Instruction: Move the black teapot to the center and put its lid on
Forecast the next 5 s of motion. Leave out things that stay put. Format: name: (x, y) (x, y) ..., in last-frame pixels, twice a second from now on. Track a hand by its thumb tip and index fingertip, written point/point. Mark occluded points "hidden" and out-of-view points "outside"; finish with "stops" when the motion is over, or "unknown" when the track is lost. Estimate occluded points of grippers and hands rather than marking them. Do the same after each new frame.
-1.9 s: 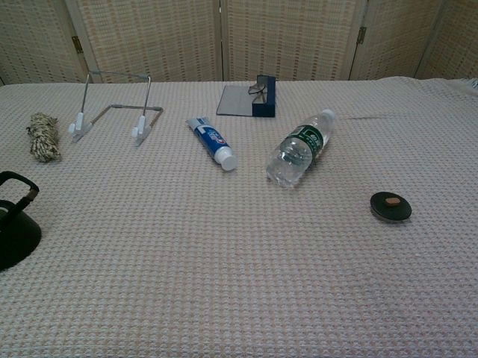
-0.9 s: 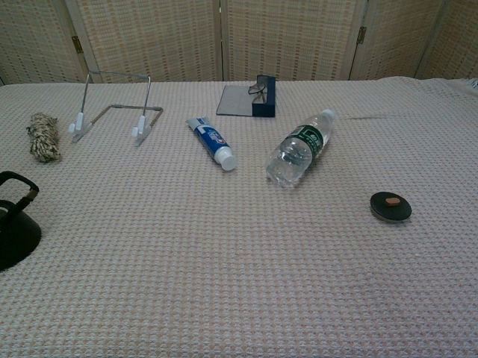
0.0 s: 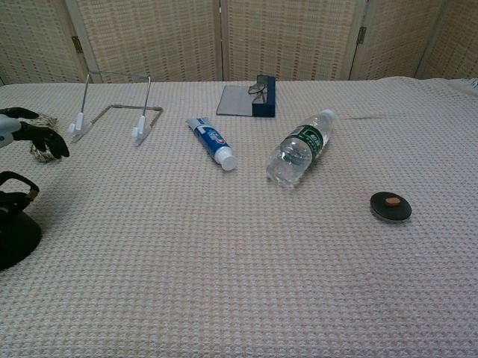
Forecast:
black teapot: (7, 227) (16, 224) (49, 203) (99, 177) (190, 179) (263, 196) (301, 199) (296, 199) (293, 203) (291, 207) (291, 207)
left robot hand: (27, 196)/(67, 155) (36, 191)/(55, 179) (42, 165)/(55, 159) (69, 134)/(78, 132) (167, 126)/(176, 123) (254, 143)/(266, 138) (305, 148)/(316, 144) (307, 153)/(318, 149) (283, 173)/(325, 141) (246, 199)/(321, 134) (213, 186)/(281, 113)

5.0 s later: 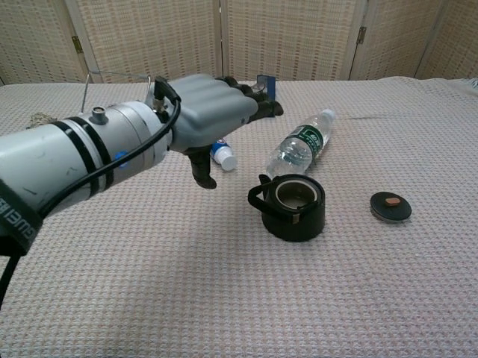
black lid with brown knob: (391, 207) (391, 207) (391, 207) (391, 207) (391, 207) (391, 207) (391, 206) (385, 202) (352, 181) (320, 173) (301, 183)
left robot hand: (213, 186)/(281, 113) (121, 129)/(153, 73) (8, 128)/(31, 84) outside outside outside outside outside outside outside outside
right robot hand: outside outside outside (469, 185)/(420, 125) (430, 219)/(375, 165) (416, 227)/(370, 186) (402, 228)/(364, 193) (390, 219)/(361, 192) (359, 199)/(326, 172) (328, 191)/(294, 166) (310, 199)/(272, 172)

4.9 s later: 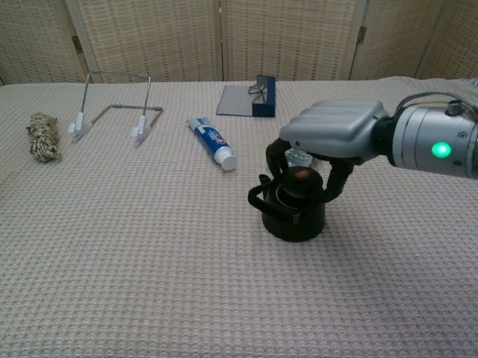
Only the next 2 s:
black lid with brown knob: (302, 182) (297, 186) (296, 190) stops
right robot hand: (311, 200)/(276, 176) (308, 195)/(257, 158) (327, 190)/(276, 156) (437, 154)/(386, 101) outside

